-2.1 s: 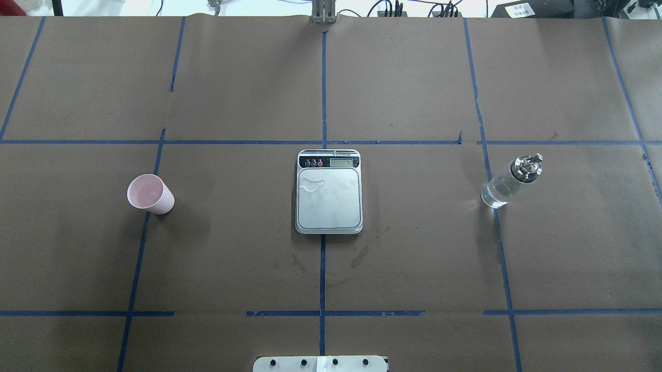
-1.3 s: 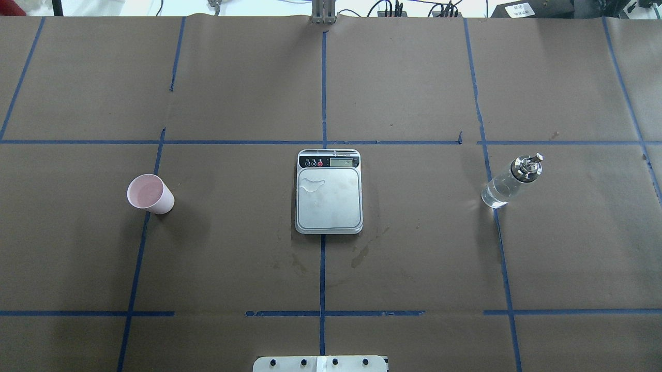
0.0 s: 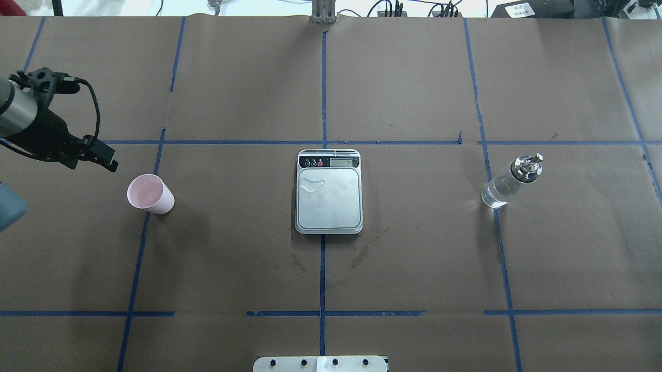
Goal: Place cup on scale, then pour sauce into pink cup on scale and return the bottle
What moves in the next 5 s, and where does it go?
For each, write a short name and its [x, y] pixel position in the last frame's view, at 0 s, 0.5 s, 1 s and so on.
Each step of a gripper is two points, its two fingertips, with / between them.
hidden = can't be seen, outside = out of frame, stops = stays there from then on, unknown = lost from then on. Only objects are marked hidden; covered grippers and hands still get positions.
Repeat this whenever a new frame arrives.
pink cup: [151, 194] [151, 194] [151, 194] [177, 170] [246, 141] [289, 152] [325, 174] [332, 179] [329, 178] stops
robot's left gripper: [75, 164]/[112, 167] [108, 183]/[143, 187] [126, 196]/[149, 199] [159, 176]/[160, 176] [249, 147]/[250, 147] [299, 184]/[301, 183] [314, 181]/[315, 181] [314, 183]/[316, 182] [311, 185]/[316, 184] [300, 173]/[321, 168] [277, 145]/[306, 137]
robot's right gripper: outside [660, 144]/outside [659, 144]/outside [658, 145]/outside [656, 146]/outside [655, 148]/outside [655, 151]/outside [655, 152]/outside [655, 152]/outside [642, 149]/outside [592, 153]/[615, 157]

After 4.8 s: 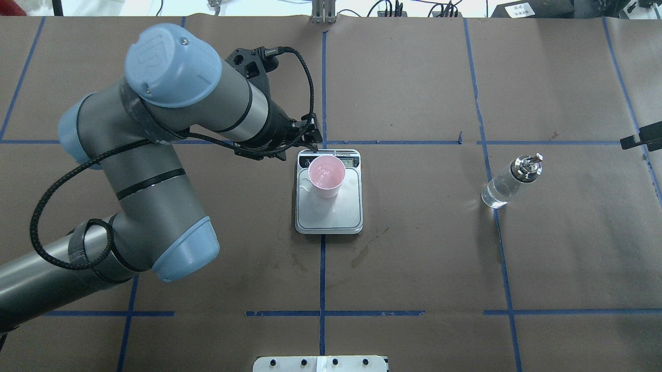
robot's left gripper: [285, 154]/[314, 147] [274, 141]/[303, 132] [271, 137]/[300, 128] [269, 135]/[298, 126] [253, 125]/[282, 117] [238, 118]/[266, 111] [230, 116]/[259, 109] stops
robot's right gripper: [619, 145]/[642, 147] [569, 182]/[592, 185] [535, 216]/[563, 215] [499, 241]/[534, 234] [497, 233]/[535, 230] [496, 216]/[535, 215] [485, 210]/[523, 209] [495, 196]/[534, 196] [494, 185]/[534, 186] [489, 183]/[528, 184] [490, 178]/[529, 179]

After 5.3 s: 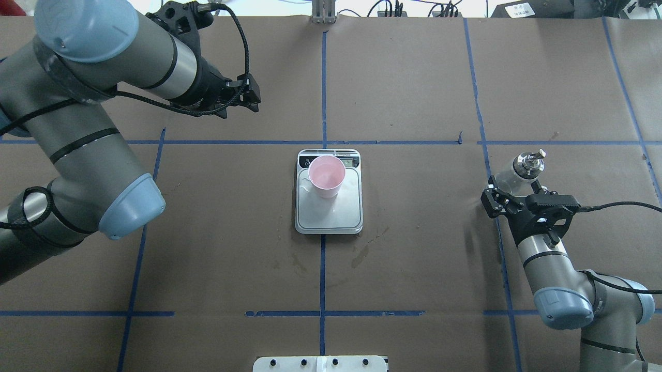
clear glass bottle with metal spout: [515, 178] [516, 175] [507, 166] [488, 144] [458, 130] [430, 124] [409, 132] [398, 147] [394, 152] [393, 145] [392, 141]
robot's left gripper: [226, 112]/[255, 107] [226, 112]/[255, 106] [225, 112]/[255, 106] [224, 113]/[254, 106] [202, 109]/[232, 104] [137, 92]/[167, 93] [87, 86]/[118, 90] stops
robot's right gripper: [490, 176]/[529, 178] [486, 172]/[524, 174] [481, 160]/[508, 160] [465, 140]/[494, 137] [439, 129]/[469, 123] [421, 123]/[449, 111] [406, 133]/[427, 116] [399, 145]/[412, 126] [400, 148]/[407, 129] [401, 138]/[403, 118] [404, 130]/[400, 110]

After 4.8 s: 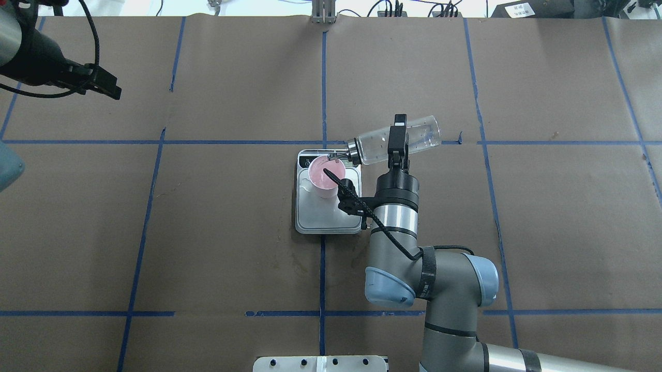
clear glass bottle with metal spout: [392, 142] [392, 140] [391, 139] [390, 137] [397, 138] [400, 143] [395, 148] [406, 151] [441, 151] [475, 155] [493, 164]
robot's right gripper: [402, 133]/[401, 113] [405, 128]/[399, 109] [406, 126]/[398, 108] [403, 126]/[397, 107] [406, 128]/[406, 109] [403, 135]/[414, 116] [392, 141]/[414, 124] [387, 148]/[416, 136] [431, 150]/[462, 143] [457, 157]/[487, 155] [472, 166]/[501, 166]

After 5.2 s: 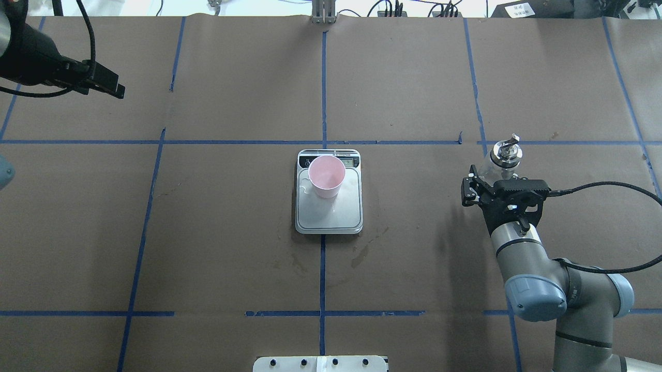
clear glass bottle with metal spout: [496, 168] [502, 176] [498, 180] [495, 185] [493, 190] stops
robot's left gripper: [89, 89]/[122, 93] [86, 89]/[120, 93] [85, 90]/[119, 94] [85, 90]/[119, 94] [85, 91]/[119, 95] [85, 91]/[119, 95] [85, 91]/[119, 95] [83, 93]/[117, 97] [68, 87]/[100, 94] [54, 89]/[84, 97] [40, 86]/[69, 96]
robot's right gripper: [475, 169]/[503, 169] [480, 173]/[508, 173] [475, 175]/[502, 176] [471, 181]/[499, 181] [464, 192]/[503, 191] [476, 209]/[515, 208] [476, 222]/[515, 219] [525, 237]/[562, 232] [566, 232]/[600, 227] [587, 195]/[616, 198] [630, 145]/[659, 154]

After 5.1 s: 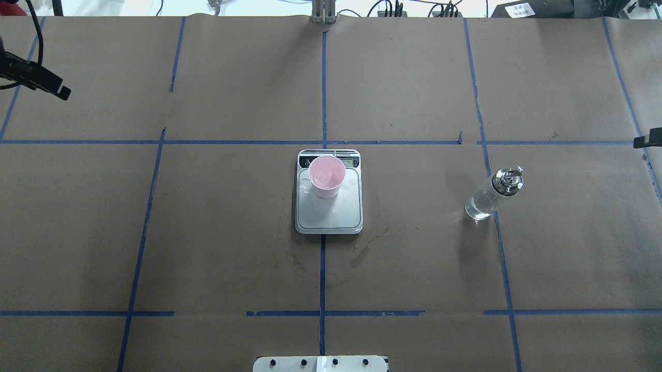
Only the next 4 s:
robot's left gripper: [37, 86]/[66, 96] [2, 92]/[29, 103] outside outside outside outside outside outside outside
robot's right gripper: [634, 144]/outside [656, 157]/outside outside outside stops

